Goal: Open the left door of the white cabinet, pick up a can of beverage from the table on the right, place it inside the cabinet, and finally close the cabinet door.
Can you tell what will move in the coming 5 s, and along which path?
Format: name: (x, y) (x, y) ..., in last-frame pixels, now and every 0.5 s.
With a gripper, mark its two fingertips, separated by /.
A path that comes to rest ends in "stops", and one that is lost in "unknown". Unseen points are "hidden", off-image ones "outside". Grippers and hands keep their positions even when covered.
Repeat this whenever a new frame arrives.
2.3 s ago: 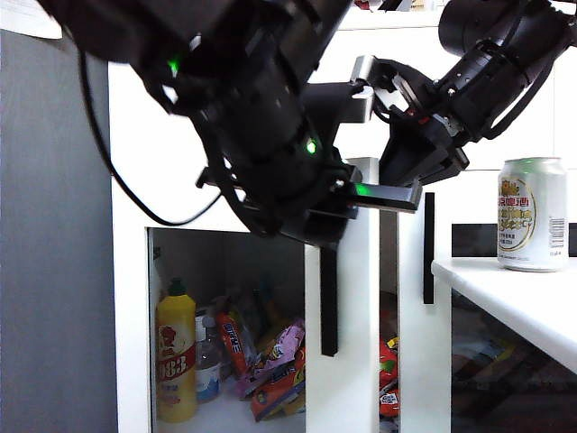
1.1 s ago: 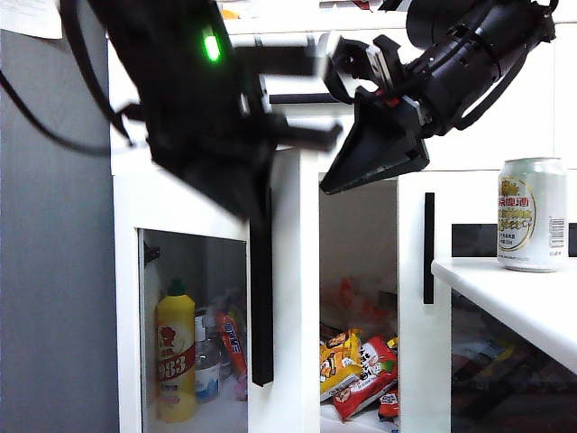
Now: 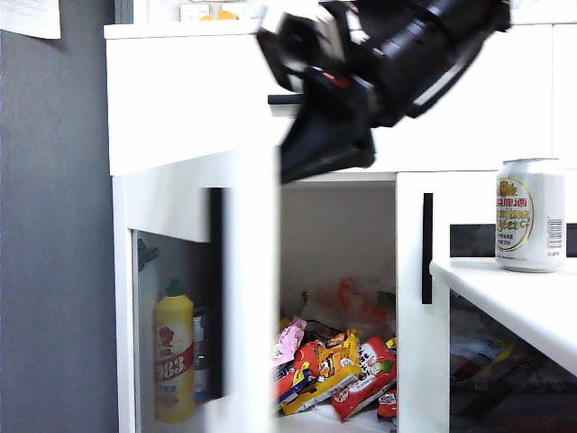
white cabinet door with glass panel: (198, 293) (135, 289) (85, 287) (101, 286) (99, 287) (62, 292) (65, 297) stops
robot's left gripper: outside outside outside outside outside outside outside (127, 24)/outside (276, 64)/(360, 23) (293, 92)/(375, 58) (291, 103)/(372, 71)
robot's right gripper: (265, 182)/(267, 185) (160, 140)/(163, 144) (97, 116)/(102, 121) (72, 135)/(77, 139) (173, 153)/(177, 156) (26, 117)/(31, 123) outside outside outside (516, 192)/outside (500, 215)/(563, 214)

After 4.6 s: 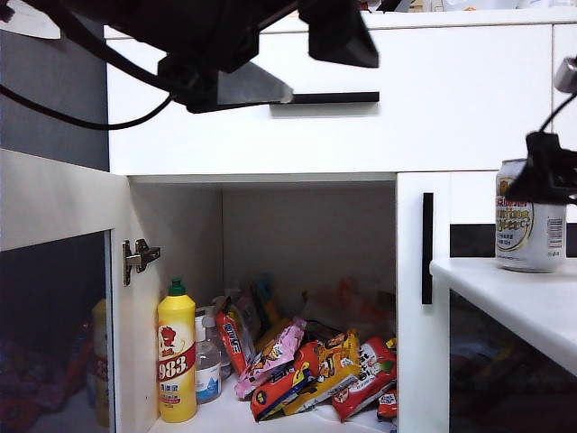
silver beverage can: (531, 215) (530, 209) (521, 180) (467, 107) (391, 95) (348, 231) (304, 251) (258, 273) (237, 265) (218, 271) (213, 271)
robot's left gripper: (292, 93)/(373, 59) (291, 103)/(372, 71) (279, 103)/(360, 78) (240, 68)/(321, 46) (159, 20)/outside (149, 34)/(226, 14) (148, 38)/(225, 19) (140, 47)/(217, 33) (67, 25)/(144, 12) (28, 16)/(106, 6) (5, 2)/outside
robot's right gripper: (512, 196)/outside (504, 214)/(557, 214) (506, 175)/(554, 175) (435, 93)/(479, 101) (360, 83)/(402, 95) (328, 230)/(370, 235) (281, 240)/(319, 246) (241, 270)/(280, 274) (223, 266)/(260, 273) (198, 276)/(237, 281) (197, 267)/(234, 273)

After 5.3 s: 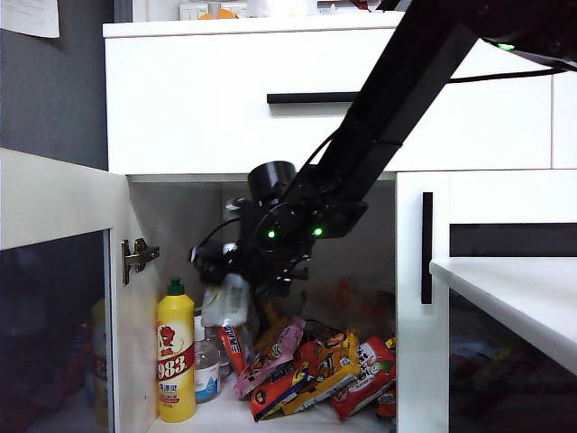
silver beverage can: (229, 285) (243, 283) (253, 281) (258, 280) (259, 280) (252, 415) hidden hidden hidden hidden hidden
robot's left gripper: outside outside outside/(63, 6) outside/(62, 7) outside/(61, 6) outside/(61, 6) outside/(59, 5) outside outside outside outside
robot's right gripper: (211, 283)/(249, 289) (232, 279)/(268, 290) (242, 271)/(278, 283) (249, 271)/(283, 285) (249, 268)/(284, 283) (242, 253)/(289, 275) (218, 247)/(265, 270) (201, 262)/(255, 271) (213, 194)/(272, 204) (220, 202)/(292, 208) outside

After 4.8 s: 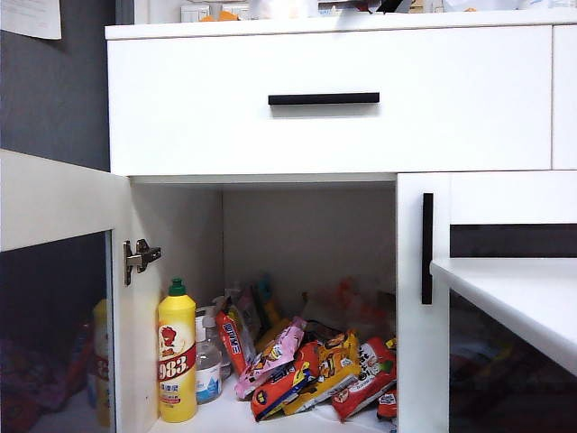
white cabinet door with glass panel: (65, 297) (65, 297) (65, 297) (65, 297) (85, 291) (136, 288) (197, 294) (212, 295) (235, 298) (256, 302) (260, 302)
robot's left gripper: outside outside outside/(4, 22) outside outside (144, 156)/(146, 155) (151, 167)/(153, 166) (176, 194)/(178, 193) (230, 198)/(232, 197) (256, 207)/(257, 206) (280, 236)/(281, 235)
robot's right gripper: (257, 5)/(338, 35) outside outside outside outside outside outside outside outside outside outside

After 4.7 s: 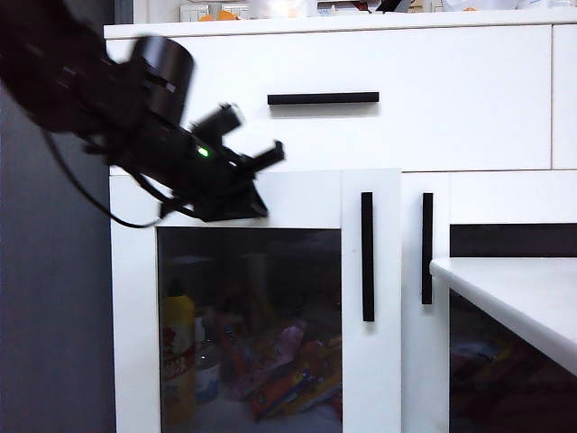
robot's left gripper: (264, 214)/(265, 214) (282, 235)/(283, 235) (269, 193)/(270, 193) (275, 189)/(276, 188) (286, 234)/(287, 233) (282, 227)/(294, 223) (267, 178)/(299, 164) (286, 170)/(287, 170) (293, 133)/(295, 132) (292, 171)/(294, 170) (302, 200)/(309, 197)

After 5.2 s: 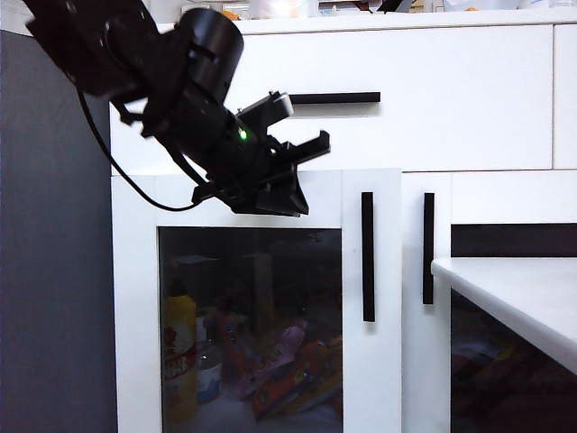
robot's left gripper: (301, 213)/(308, 211) (308, 202)/(310, 202) (315, 220)/(316, 220) (319, 232)/(321, 232) (297, 194)/(298, 194) (303, 183)/(305, 183) (308, 188)/(309, 188) (306, 203)/(308, 203) (288, 207)/(289, 207) (281, 223)/(282, 223) (275, 213)/(277, 213)
robot's right gripper: outside outside outside outside outside (461, 73)/(465, 74) (396, 164)/(400, 165) (370, 171)/(373, 172) (389, 180)/(392, 181) (378, 200)/(380, 201) (378, 202)/(381, 203)

